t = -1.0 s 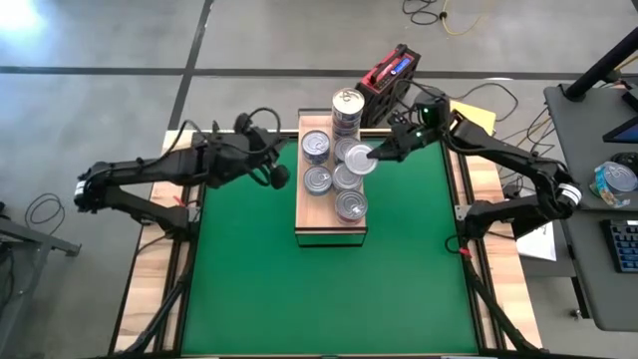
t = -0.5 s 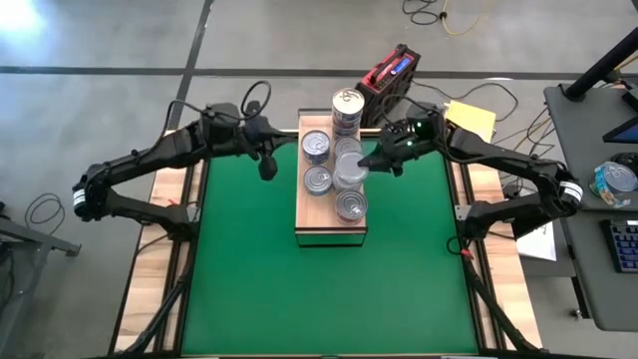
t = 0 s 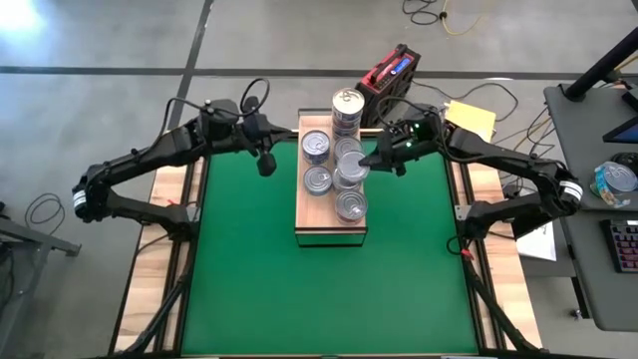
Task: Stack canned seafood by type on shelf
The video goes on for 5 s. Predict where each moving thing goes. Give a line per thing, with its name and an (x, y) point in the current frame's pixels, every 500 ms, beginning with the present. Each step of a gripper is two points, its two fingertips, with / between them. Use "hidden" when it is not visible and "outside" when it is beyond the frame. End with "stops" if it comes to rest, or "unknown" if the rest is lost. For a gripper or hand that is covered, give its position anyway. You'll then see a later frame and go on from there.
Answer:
robot's left gripper: (291, 133)/(291, 133) (290, 132)/(290, 132) (290, 131)/(290, 131) (290, 131)/(290, 131) (290, 130)/(290, 130) (290, 130)/(290, 130) (290, 130)/(290, 130) (290, 130)/(290, 130) (292, 128)/(292, 128) (277, 176)/(276, 177) (231, 175)/(231, 176)
robot's right gripper: (359, 164)/(362, 167) (360, 167)/(363, 170) (361, 169)/(365, 172) (357, 163)/(363, 169) (355, 171)/(361, 177) (356, 169)/(363, 177) (357, 175)/(366, 180) (378, 168)/(387, 170) (372, 144)/(374, 136) (397, 195)/(385, 178) (414, 213)/(404, 196)

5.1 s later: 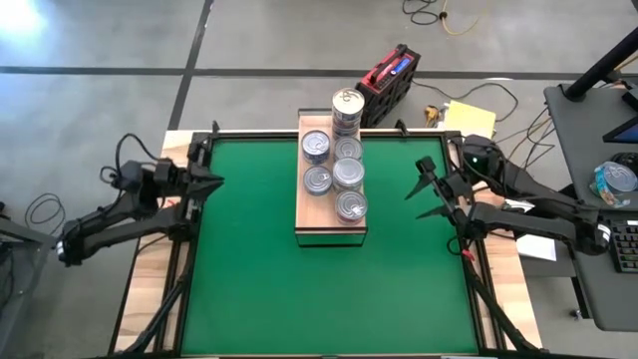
robot's left gripper: (226, 179)/(225, 180) (235, 197)/(235, 199) (251, 208)/(251, 209) stops
robot's right gripper: (415, 216)/(405, 199) (412, 225)/(403, 210) (401, 215)/(396, 198) (399, 212)/(395, 194) (398, 224)/(393, 209) (407, 237)/(401, 219) (400, 216)/(400, 200) stops

